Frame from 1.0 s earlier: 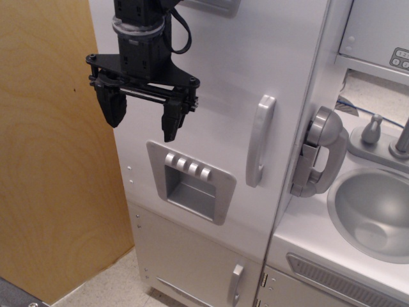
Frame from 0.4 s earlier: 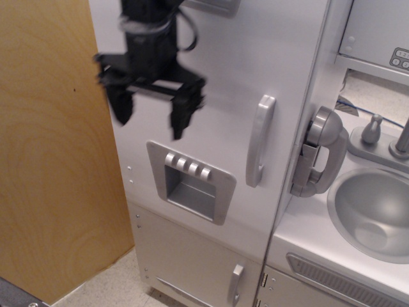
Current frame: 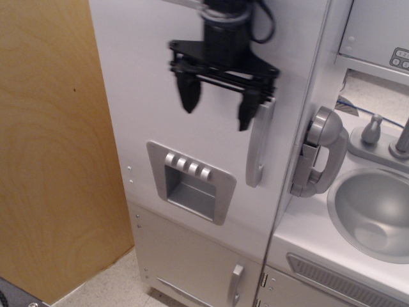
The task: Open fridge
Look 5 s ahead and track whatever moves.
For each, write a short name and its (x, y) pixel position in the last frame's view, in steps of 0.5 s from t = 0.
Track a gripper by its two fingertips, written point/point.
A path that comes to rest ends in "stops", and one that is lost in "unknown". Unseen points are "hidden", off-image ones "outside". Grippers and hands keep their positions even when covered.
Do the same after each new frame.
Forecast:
white fridge door with dispenser: (203, 111) (203, 111) (203, 111) (203, 111) (196, 117) (188, 123) (188, 123) (188, 123) (188, 123) (184, 125) (162, 133)
black robot gripper: (189, 113)/(242, 130) (212, 151)/(263, 172) (230, 157)/(275, 176) (237, 152)/(266, 163) (219, 164)/(240, 172) (205, 182)/(226, 192) (233, 204)/(275, 232) (287, 234)/(340, 272) (324, 211)/(380, 241) (286, 187)/(339, 213) (228, 210)/(282, 237)

